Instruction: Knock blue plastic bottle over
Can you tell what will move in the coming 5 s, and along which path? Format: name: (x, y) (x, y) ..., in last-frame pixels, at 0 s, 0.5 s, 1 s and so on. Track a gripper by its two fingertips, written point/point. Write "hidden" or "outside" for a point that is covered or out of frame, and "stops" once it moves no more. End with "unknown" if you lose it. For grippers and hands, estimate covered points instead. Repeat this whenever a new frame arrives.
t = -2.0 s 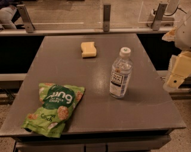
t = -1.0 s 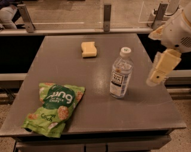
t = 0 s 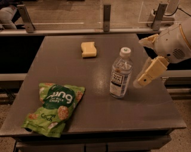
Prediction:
clear plastic tea bottle with white cap: (121, 75) (121, 75) (121, 75) (121, 75) (121, 75) (120, 74) (120, 74) (126, 62) (128, 59) (130, 64) (131, 72)
robot gripper: (135, 85)/(140, 42) (130, 90)/(139, 47) (126, 93)/(135, 50) (121, 95)/(130, 53) (115, 94)/(124, 58) (113, 88)/(121, 62) (112, 82)/(119, 66) (119, 71)/(123, 56) (121, 68)/(125, 54) (123, 72)/(126, 58) (125, 78)/(127, 65)

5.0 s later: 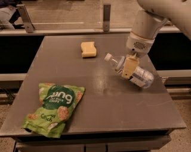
clear plastic tea bottle with white cap: (131, 72) (130, 77) (130, 77) (130, 77) stops
robot gripper: (125, 78)/(127, 65) (125, 84)/(126, 71) (125, 85)/(126, 72) (125, 86)/(126, 72) stops

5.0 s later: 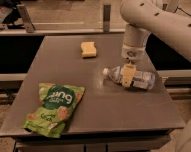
robot gripper: (126, 87)/(127, 72) (126, 87)/(127, 72) (126, 87)/(128, 72) (127, 87)/(128, 72) (127, 87)/(128, 72) (127, 87)/(128, 70) (127, 88)/(129, 65) (127, 88)/(129, 62) stops

